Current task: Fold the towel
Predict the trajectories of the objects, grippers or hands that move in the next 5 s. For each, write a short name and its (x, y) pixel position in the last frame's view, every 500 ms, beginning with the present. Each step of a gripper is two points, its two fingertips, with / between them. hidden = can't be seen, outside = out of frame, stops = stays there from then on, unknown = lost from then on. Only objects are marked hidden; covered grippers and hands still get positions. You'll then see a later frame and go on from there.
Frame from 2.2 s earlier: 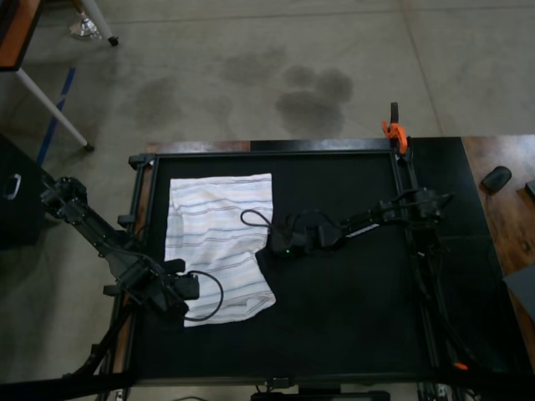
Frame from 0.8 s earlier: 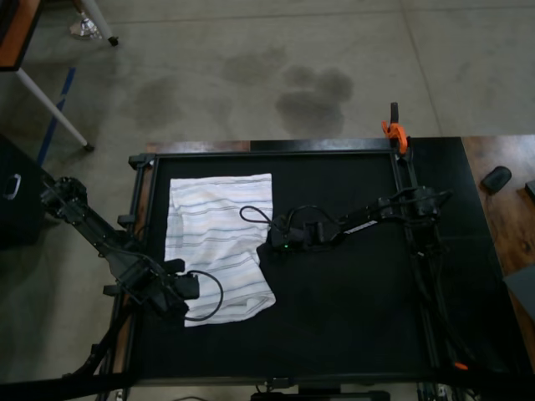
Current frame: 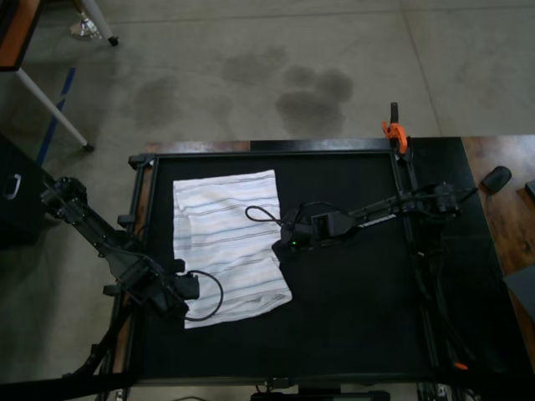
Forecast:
white striped towel: (227, 247) (241, 246) stops
left gripper: (171, 318)/(181, 282) (175, 317)/(185, 281) (190, 324)/(201, 289) (191, 327)/(202, 292) (193, 329)/(204, 294) (193, 329)/(206, 295) (194, 328)/(207, 297) (195, 326)/(207, 301) (196, 323)/(204, 306) (198, 320)/(202, 312) (198, 319)/(201, 313)
right gripper: (273, 248)/(277, 256) (284, 248)/(288, 255) (292, 246)/(295, 253) stops

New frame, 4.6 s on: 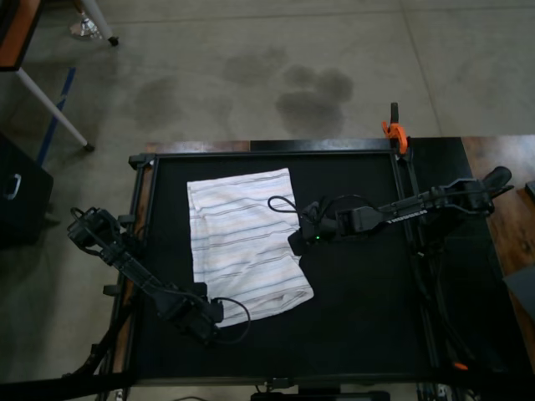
right gripper: (292, 245)/(296, 253) (292, 245)/(296, 253) (292, 245)/(296, 253) (292, 245)/(296, 253) (292, 245)/(296, 253) (292, 245)/(296, 253) (292, 245)/(296, 253) (292, 245)/(296, 253) (292, 245)/(296, 253) (290, 262)/(295, 271) (288, 283)/(295, 293)

